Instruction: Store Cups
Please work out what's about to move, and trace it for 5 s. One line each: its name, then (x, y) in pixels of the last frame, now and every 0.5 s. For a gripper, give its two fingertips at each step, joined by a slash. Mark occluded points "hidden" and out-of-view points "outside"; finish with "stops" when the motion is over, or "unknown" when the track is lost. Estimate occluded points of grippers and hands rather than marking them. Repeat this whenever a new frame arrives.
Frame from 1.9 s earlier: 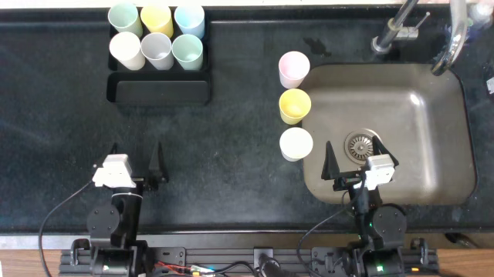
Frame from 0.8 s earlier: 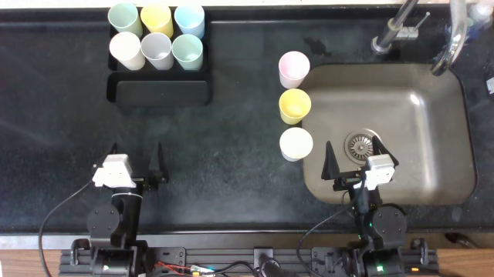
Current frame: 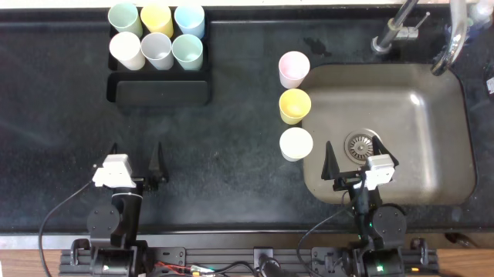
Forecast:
pink cup: (293, 69) (293, 69) (293, 69) (293, 69) (293, 69) (293, 69) (292, 69) (287, 65) (196, 74) (124, 84) (120, 84)
robot's left gripper: (116, 144)/(156, 143) (116, 143)/(156, 142) (125, 96)/(167, 97) (205, 60)/(247, 59) (253, 77)/(291, 74) (260, 70)/(297, 68) (273, 66)/(286, 65) (276, 64)/(277, 63) (157, 44)/(158, 43) (107, 109)/(107, 108) (113, 100)/(113, 99)

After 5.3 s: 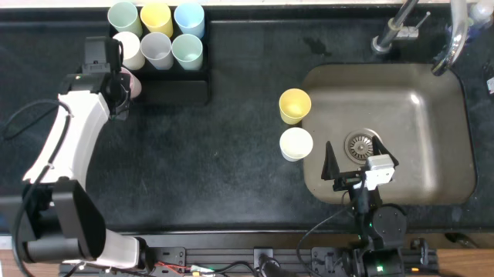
robot's left gripper: (117, 98)/(117, 98) (117, 100)/(117, 99) (117, 103)/(118, 100) (117, 106)/(118, 93) (101, 92)/(100, 73) (83, 60)/(104, 27) (140, 34)/(182, 24) (231, 69)/(270, 69) (264, 98)/(304, 99) (264, 110)/(299, 108) (269, 105)/(294, 104)

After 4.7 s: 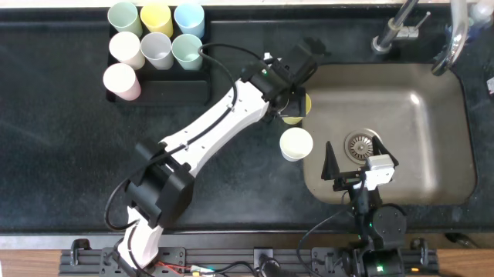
yellow cup: (294, 106) (294, 106) (282, 92) (242, 62) (153, 89) (153, 84) stops
robot's left gripper: (265, 107)/(297, 105) (270, 107)/(291, 105) (278, 105)/(279, 105) (220, 65)/(221, 65) (149, 105)/(149, 104) (151, 98)/(151, 98) (157, 99)/(157, 99) (152, 103)/(152, 102) (153, 102)/(153, 101) (153, 102)/(153, 95) (149, 103)/(149, 95)

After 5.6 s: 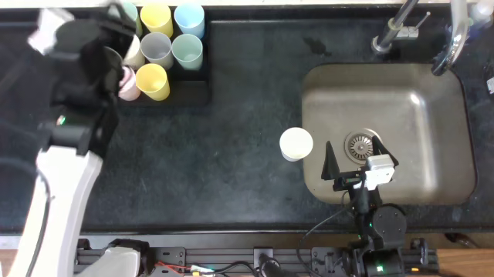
robot's left gripper: (104, 28)/(114, 1) (60, 61)/(110, 56) (96, 115)/(142, 118) (103, 132)/(147, 134) (121, 143)/(160, 143) stops

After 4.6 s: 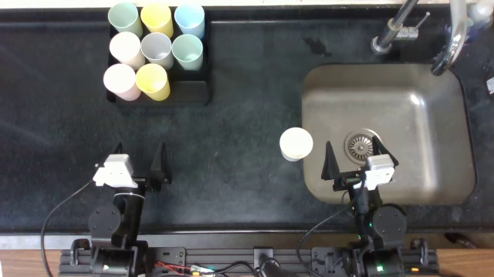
white cup: (296, 144) (296, 144) (296, 144) (296, 144) (296, 144) (296, 144) (296, 144) (293, 140) (263, 87) (208, 58) (193, 69)
robot's right gripper: (332, 143)/(375, 138) (331, 146)/(371, 144) (342, 141)/(389, 141) (316, 156)/(356, 156) (312, 153)/(351, 152) (306, 145)/(335, 141) (307, 142)/(319, 140) (309, 142)/(309, 142) (282, 97)/(282, 97) (222, 49)/(222, 49) (209, 72)/(209, 72)

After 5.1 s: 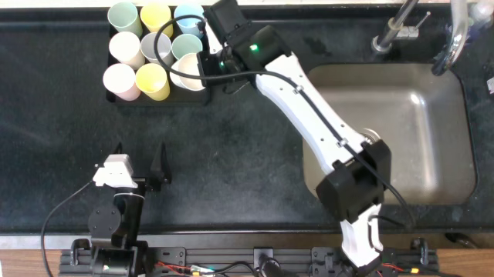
white cup: (191, 72) (192, 79) (195, 84) (195, 83) (191, 82) (188, 81) stops
robot's right gripper: (208, 73)/(208, 73) (209, 78)/(209, 78) (211, 84)/(212, 84) (211, 83)/(214, 82) (200, 79)/(221, 73) (234, 48)/(278, 33) (304, 97)/(353, 85) (345, 133)/(394, 127) (339, 137)/(384, 131) (338, 140)/(380, 138) (337, 142)/(381, 138)

